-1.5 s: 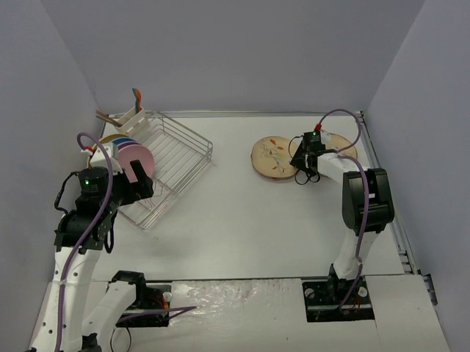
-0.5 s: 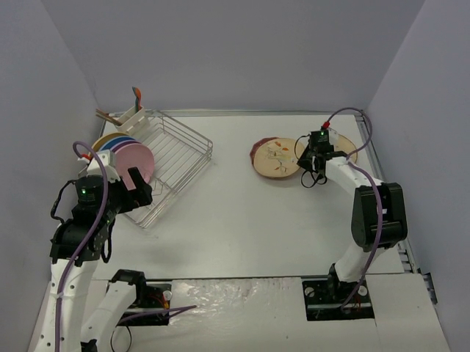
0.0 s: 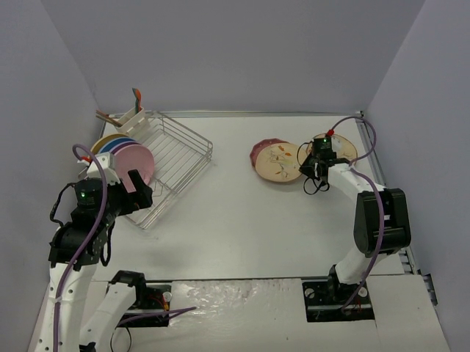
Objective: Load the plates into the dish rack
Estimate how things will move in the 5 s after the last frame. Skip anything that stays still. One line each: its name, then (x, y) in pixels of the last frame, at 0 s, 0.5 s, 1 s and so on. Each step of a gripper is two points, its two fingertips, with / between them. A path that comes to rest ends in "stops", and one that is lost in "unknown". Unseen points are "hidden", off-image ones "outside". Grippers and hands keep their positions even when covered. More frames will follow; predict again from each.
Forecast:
cream plate with bird pattern: (281, 162) (281, 162) (281, 163) (282, 161) (280, 158) (261, 157) (229, 161) (225, 159) (221, 157) (214, 163) (191, 172)
robot's left gripper: (120, 196)/(150, 189) (120, 196)/(150, 189) (120, 196)/(150, 188) (123, 197)/(152, 189) (129, 193)/(156, 184) (155, 175)/(176, 164) (186, 166)/(204, 155) (197, 163)/(209, 153) (204, 160)/(209, 155) (202, 162)/(205, 160) (176, 172)/(180, 172)
robot's right gripper: (302, 171)/(304, 172) (301, 173)/(306, 177) (294, 168)/(305, 175) (291, 169)/(296, 173) (295, 165)/(297, 167) (277, 158)/(279, 160) (244, 161)/(246, 162) (239, 156)/(240, 158) (237, 155)/(238, 157) (236, 158)/(239, 161) (255, 155)/(270, 157)

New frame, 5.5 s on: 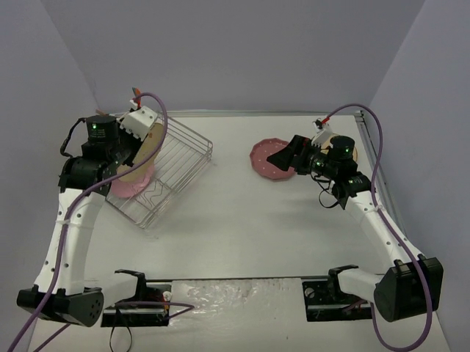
cream plate with bird pattern: (140, 153) (131, 159) (132, 168) (136, 177) (136, 176) (136, 175) stops
robot's left gripper: (128, 144)/(133, 147) (122, 147)/(126, 151) (125, 157)/(129, 160) (129, 166)/(132, 169) (124, 158)/(133, 165) (105, 142)/(127, 153) (104, 157)/(139, 160) (112, 188)/(144, 186) (114, 191)/(146, 189) stops
robot's right gripper: (268, 158)/(285, 161) (269, 160)/(286, 162) (269, 161)/(286, 163) (269, 163)/(286, 165) (269, 163)/(286, 165) (278, 159)/(298, 166) (334, 156)/(352, 174) (347, 164)/(357, 175) (348, 166)/(351, 170) (352, 165)/(353, 167) (353, 175)/(355, 177)

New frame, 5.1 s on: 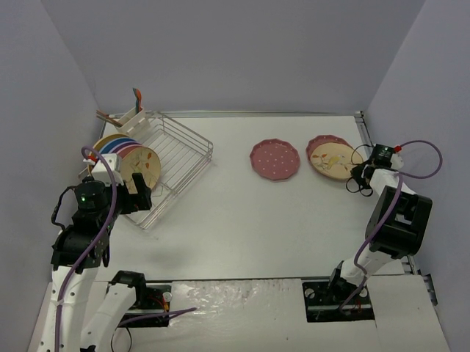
cream plate with bird pattern: (337, 161) (336, 161) (336, 160) (334, 157) (322, 146) (257, 148) (217, 161) (214, 161) (209, 168) (172, 164) (145, 159)
robot's left gripper: (117, 191)/(149, 189) (118, 191)/(149, 189) (119, 191)/(150, 189) (120, 191)/(151, 188) (138, 178)/(165, 171) (170, 161)/(190, 153) (188, 166)/(205, 155) (198, 166)/(202, 162) (192, 170)/(195, 168) (151, 156)/(156, 157) (125, 149)/(129, 152)
robot's right gripper: (353, 175)/(354, 177) (348, 173)/(355, 185) (342, 168)/(347, 176) (344, 169)/(345, 171) (338, 156)/(339, 158) (265, 154)/(267, 156) (236, 161)/(237, 162) (234, 160)/(235, 161) (232, 162)/(239, 165) (256, 152)/(271, 154) (263, 162)/(279, 164)

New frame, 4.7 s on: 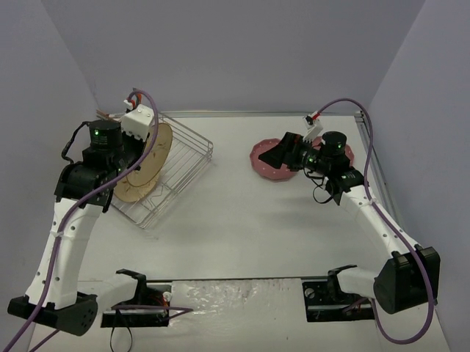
cream plate with bird pattern: (149, 154) (141, 163) (139, 173) stops
pink polka-dot plate: (275, 159) (275, 159) (275, 159) (275, 159) (275, 159) (275, 159) (275, 159) (274, 159) (271, 171) (266, 189) (265, 188)
robot's left gripper: (134, 147)/(139, 150) (127, 152)/(131, 155) (131, 161)/(134, 164) (135, 167)/(140, 171) (127, 156)/(144, 169) (94, 152)/(130, 156) (110, 181)/(142, 174) (127, 185)/(154, 176) (151, 185)/(175, 176) (200, 195)/(222, 186) (225, 206)/(246, 194)
robot's right gripper: (260, 156)/(276, 157) (263, 163)/(280, 165) (264, 165)/(281, 166) (264, 167)/(281, 169) (267, 164)/(285, 169) (284, 159)/(306, 170) (288, 166)/(303, 173) (292, 163)/(299, 166) (295, 170)/(296, 171) (290, 192)/(292, 193) (287, 190)/(288, 192)

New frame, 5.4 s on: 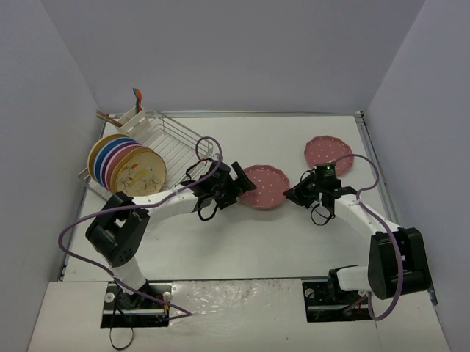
pink polka-dot plate: (264, 187) (264, 185) (263, 183) (232, 175) (195, 165) (145, 162) (145, 172) (147, 180) (148, 184) stops
robot's left gripper: (237, 200)/(256, 187) (245, 196)/(254, 188) (246, 187)/(249, 184) (236, 187)/(240, 185) (188, 159)/(194, 160) (133, 148)/(139, 151) (138, 159)/(141, 163) (143, 166)/(147, 170) (135, 159)/(148, 171) (116, 148)/(146, 160) (108, 181)/(141, 177)
robot's right gripper: (285, 193)/(286, 195) (283, 195)/(284, 197) (282, 196)/(283, 198) (277, 178)/(292, 194) (286, 160)/(307, 170) (285, 163)/(307, 173) (290, 164)/(311, 173) (290, 166)/(311, 176) (290, 168)/(312, 178) (315, 161)/(335, 178) (332, 157)/(347, 172)

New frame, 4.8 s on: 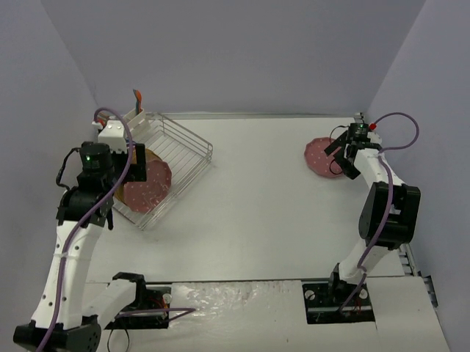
pink polka-dot plate: (330, 155) (330, 155) (327, 155) (325, 155) (286, 176) (275, 187) (273, 188) stops
robot's left gripper: (108, 161)/(141, 162) (108, 187)/(140, 182) (114, 188)/(146, 183) (122, 188)/(152, 181) (164, 188)/(189, 180) (213, 204)/(237, 196) (233, 207)/(254, 196) (245, 204)/(262, 189) (252, 199)/(261, 188) (255, 196)/(258, 192) (253, 194)/(255, 191)
robot's right gripper: (330, 154)/(346, 171) (338, 161)/(350, 174) (343, 164)/(350, 170) (344, 167)/(345, 168) (309, 185)/(311, 187) (297, 194)/(298, 196) (291, 194)/(292, 196) (289, 199)/(290, 201) (288, 202)/(289, 204) (287, 200)/(289, 206) (286, 189)/(299, 210)

